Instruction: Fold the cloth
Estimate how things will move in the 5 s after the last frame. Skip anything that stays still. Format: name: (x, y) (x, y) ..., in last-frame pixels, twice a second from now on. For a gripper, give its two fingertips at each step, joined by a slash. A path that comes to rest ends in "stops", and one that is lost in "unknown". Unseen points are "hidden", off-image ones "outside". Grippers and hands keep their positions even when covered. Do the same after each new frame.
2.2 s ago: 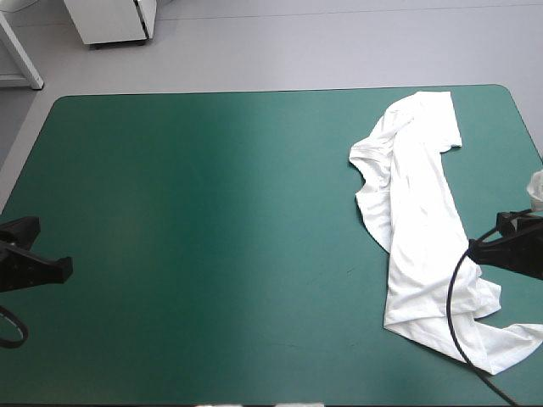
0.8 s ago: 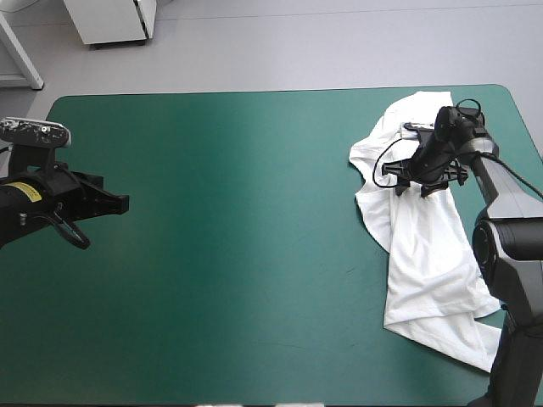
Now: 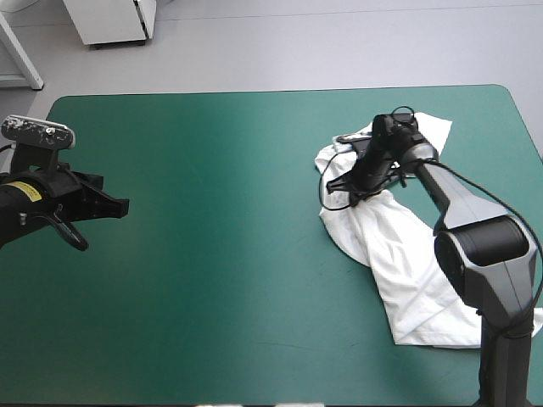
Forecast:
white T-shirt: (407, 241) (319, 256) (269, 290) (258, 298) stops
left gripper: (64, 175)/(99, 180) (64, 175)/(99, 180) (65, 175)/(100, 180) (64, 175)/(100, 180) (62, 174)/(98, 180) (88, 180)/(119, 188) (134, 204)/(160, 211) (164, 218)/(180, 221) (191, 228)/(196, 229) stops
right gripper: (352, 203)/(357, 204) (251, 266)/(256, 267) (205, 320)/(210, 322) (204, 291)/(218, 293) (300, 253)/(325, 250) (386, 249)/(418, 246) (401, 249)/(434, 246) (401, 253)/(432, 250) (399, 258)/(429, 254) (388, 262)/(413, 260) (381, 254)/(402, 256)

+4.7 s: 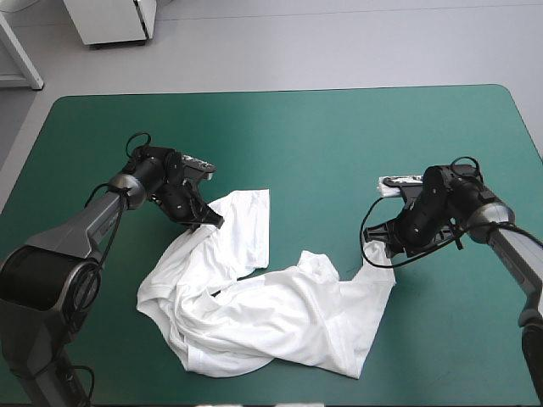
white T-shirt: (257, 298) (257, 298) (257, 298) (259, 254) (261, 181) (262, 128) (255, 163) (269, 196) (297, 219) stops
left gripper: (192, 228)/(196, 229) (192, 228)/(196, 229) (192, 228)/(196, 229) (167, 179)/(172, 181) (126, 97)/(131, 100) (85, 29)/(90, 33) (42, 18)/(48, 23) (70, 51)/(76, 55) (175, 124)/(179, 126) (180, 136)/(185, 138) (171, 136)/(192, 141)
right gripper: (389, 255)/(414, 256) (376, 254)/(395, 256) (366, 257)/(375, 258) (386, 208)/(392, 208) (427, 124)/(434, 123) (468, 50)/(475, 49) (504, 22)/(511, 20) (483, 42)/(490, 41) (412, 116)/(418, 115) (421, 143)/(427, 143) (411, 140)/(436, 140)

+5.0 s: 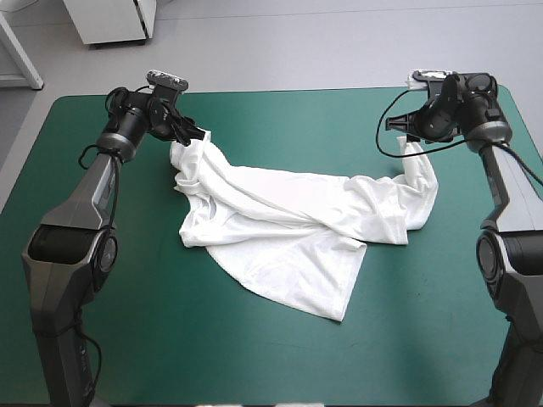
left gripper: (171, 136)/(193, 142) (141, 130)/(164, 136) (148, 137)/(170, 142) (156, 145)/(177, 149) (169, 157)/(183, 159) (180, 161)/(185, 162) (182, 160)/(186, 161) (182, 160)/(186, 161) (182, 160)/(186, 161) (181, 157)/(186, 158) (181, 142)/(185, 143)
right gripper: (411, 141)/(435, 141) (422, 122)/(449, 126) (423, 128)/(452, 132) (424, 134)/(454, 140) (424, 138)/(456, 144) (415, 140)/(446, 146) (358, 214)/(385, 210) (341, 290)/(367, 280) (332, 322)/(355, 312) (322, 318)/(341, 313) (328, 288)/(337, 285)

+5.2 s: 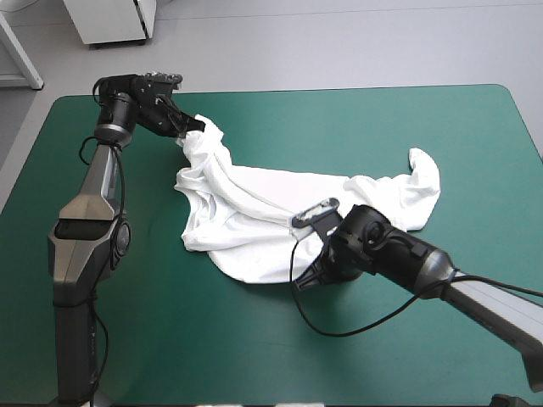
white T-shirt: (295, 210) (278, 158) (261, 140) (236, 188) (229, 239) (243, 236) (257, 233) (262, 232) stops
left gripper: (181, 136)/(185, 137) (123, 56)/(128, 58) (67, 3)/(74, 8) outside outside outside (176, 121)/(180, 123) (180, 135)/(188, 137) (168, 121)/(190, 125) (112, 152)/(140, 156) (97, 209)/(125, 213)
right gripper: (330, 276)/(335, 274) (393, 138)/(400, 135) (465, 22)/(473, 19) outside outside outside (389, 139)/(394, 138) (383, 147)/(393, 147) (380, 137)/(405, 138) (409, 164)/(438, 168) (418, 194)/(451, 197)

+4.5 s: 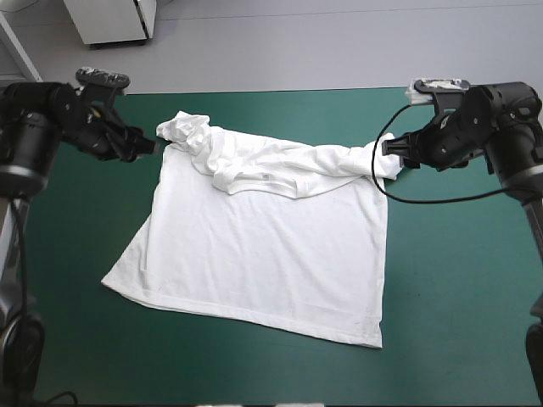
white T-shirt: (262, 232) (262, 232) (262, 232) (262, 232) (262, 232) (262, 232) (262, 232) (262, 232) (262, 232) (263, 232) (265, 220)
left gripper: (110, 153)/(138, 157) (97, 211)/(125, 215) (90, 256)/(117, 260) (94, 281)/(119, 285) (109, 283)/(116, 284) (111, 283)/(115, 284) (111, 283)/(115, 284) (111, 283)/(115, 284) (113, 283)/(117, 283) (114, 282)/(119, 283) (112, 254)/(117, 256)
right gripper: (410, 165)/(440, 169) (419, 194)/(451, 198) (427, 216)/(461, 219) (434, 225)/(467, 227) (434, 225)/(467, 227) (413, 254)/(444, 255) (388, 289)/(418, 288) (363, 323)/(392, 320) (363, 333)/(383, 331) (367, 339)/(377, 339) (378, 299)/(383, 299)

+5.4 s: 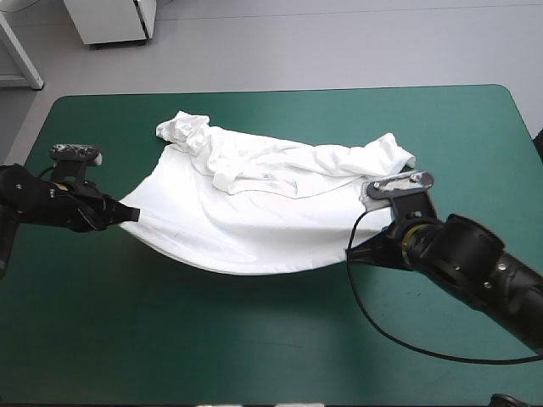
white T-shirt: (267, 201) (264, 199) (260, 198) (257, 196) (266, 200) (271, 215) (271, 224) stops
left gripper: (108, 213)/(112, 215) (93, 145)/(98, 147) (78, 77)/(84, 79) (63, 10)/(70, 13) (123, 43)/(128, 46) (175, 90)/(179, 93) (186, 120)/(195, 116) (173, 150)/(189, 140) (154, 213)/(174, 207) (136, 275)/(159, 273) (126, 309)/(151, 309)
right gripper: (391, 232)/(397, 231) (400, 159)/(406, 157) (409, 85)/(416, 83) (417, 13)/(425, 11) (404, 70)/(410, 70) (388, 115)/(393, 115) (381, 126)/(395, 127) (385, 132)/(410, 134) (399, 155)/(427, 158) (414, 178)/(444, 182) (422, 191)/(453, 195)

